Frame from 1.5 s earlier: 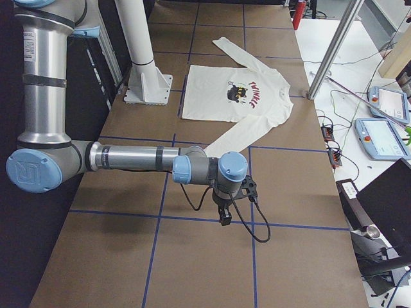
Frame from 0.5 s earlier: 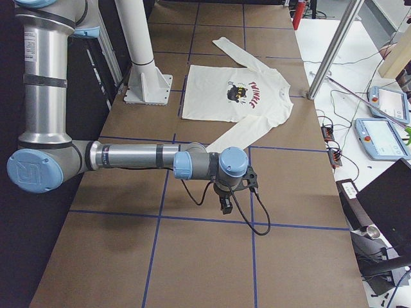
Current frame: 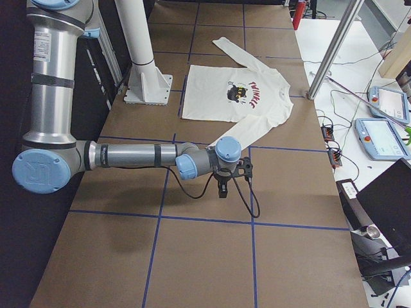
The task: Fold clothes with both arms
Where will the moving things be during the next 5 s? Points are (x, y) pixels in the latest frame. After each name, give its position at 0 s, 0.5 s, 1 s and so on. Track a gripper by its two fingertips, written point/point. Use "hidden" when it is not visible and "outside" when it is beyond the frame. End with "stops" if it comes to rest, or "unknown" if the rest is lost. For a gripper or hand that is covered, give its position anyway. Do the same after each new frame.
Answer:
cream long-sleeve shirt: (239, 98) (239, 98) (239, 98) (239, 98) (239, 98) (239, 98) (239, 97) (238, 94) (238, 92) stops
robot's left gripper: outside outside outside outside outside outside outside outside outside outside (234, 3)/(232, 5)
robot's right gripper: (220, 173)/(221, 193) (215, 164)/(213, 181) (207, 162)/(205, 177) (205, 163)/(203, 176) (206, 169)/(205, 176) (205, 169)/(205, 169) (218, 144)/(218, 144) (247, 94)/(247, 94) (251, 58)/(251, 58) (242, 54)/(241, 55) (245, 50)/(244, 57)

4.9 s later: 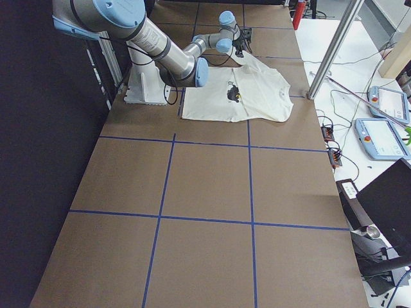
robot's left gripper: outside/(232, 2) (230, 21)/(230, 24) (226, 32)/(227, 36) (225, 35)/(225, 39) (222, 39)/(223, 43) (223, 40)/(223, 40) (229, 41)/(229, 41) (244, 62)/(244, 62) (249, 98)/(249, 99) (245, 110)/(246, 111) (240, 99)/(243, 102)
robot's right gripper: (244, 51)/(243, 57) (255, 62)/(252, 75) (261, 85)/(256, 100) (259, 88)/(254, 103) (258, 87)/(254, 102) (258, 87)/(254, 102) (259, 88)/(254, 104) (257, 98)/(252, 115) (255, 102)/(250, 120) (252, 103)/(247, 122) (246, 105)/(241, 122)

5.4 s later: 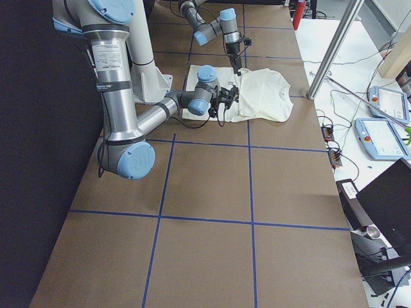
robot's left gripper: (236, 75)/(240, 77) (240, 62)/(243, 63) (240, 62)/(243, 63) (239, 63)/(243, 64) (239, 61)/(243, 62) (212, 62)/(215, 66) (193, 62)/(196, 67) (189, 63)/(192, 67) stops
robot's right gripper: (225, 103)/(217, 116) (196, 102)/(188, 112) (189, 109)/(182, 117) (188, 114)/(183, 121) (184, 117)/(184, 117) (182, 110)/(182, 110) stops

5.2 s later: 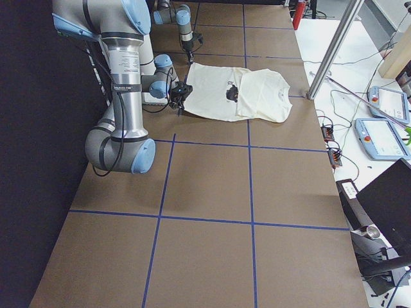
cream long-sleeve shirt: (236, 93) (233, 92) (230, 92) (240, 94) (245, 95) stops
robot's left gripper: (191, 64)/(191, 64) (187, 54)/(187, 54) (189, 44)/(189, 44) (225, 52)/(225, 52) (251, 55)/(251, 55) (259, 63)/(259, 63) (260, 65)/(260, 65) (261, 62)/(262, 63) (259, 59)/(261, 59) stops
robot's right gripper: (183, 109)/(183, 109) (175, 106)/(175, 106) (184, 98)/(184, 98) (223, 97)/(223, 97) (254, 110)/(253, 110) (265, 117)/(265, 117) (268, 117)/(268, 117) (263, 108)/(261, 112) (238, 110)/(233, 116) (228, 116)/(222, 122) (225, 118)/(220, 124)

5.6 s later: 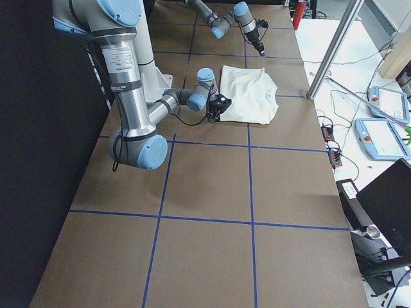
cream long-sleeve shirt: (247, 95) (224, 104) (208, 110) (204, 111) (200, 112) (200, 112) (200, 112) (213, 107) (229, 102) stops
robot's left gripper: (262, 56)/(263, 57) (262, 55)/(264, 55) (253, 55)/(254, 55) (230, 62)/(232, 63) (210, 73)/(214, 75) (201, 79)/(205, 81) (208, 80)/(208, 80) (222, 74)/(223, 74) (258, 76)/(259, 76) (266, 76)/(268, 77) (260, 71)/(263, 72)
robot's right gripper: (218, 119)/(218, 120) (193, 114)/(193, 114) (156, 110)/(156, 110) (173, 99)/(166, 108) (202, 94)/(192, 106) (209, 95)/(200, 107) (210, 95)/(201, 108) (211, 95)/(202, 107) (214, 87)/(206, 100) (216, 86)/(207, 99) (209, 101)/(201, 112)

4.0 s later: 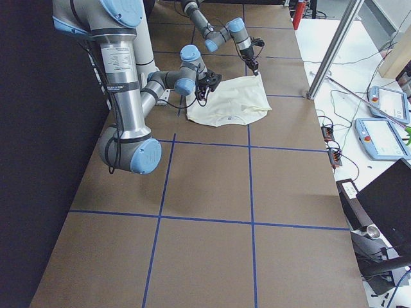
robot's left gripper: (256, 76)/(256, 76) (266, 77)/(268, 78) (261, 72)/(264, 72) (259, 70)/(262, 70) (259, 70)/(261, 70) (259, 70)/(261, 70) (257, 69)/(260, 69) (229, 67)/(232, 67) (198, 76)/(201, 77) (187, 82)/(190, 84) (187, 82)/(190, 84)
robot's right gripper: (214, 87)/(205, 100) (216, 86)/(208, 99) (210, 99)/(202, 111) (203, 107)/(195, 116) (199, 110)/(192, 117) (197, 113)/(194, 117) (195, 113)/(195, 113) (192, 109)/(192, 109) stops

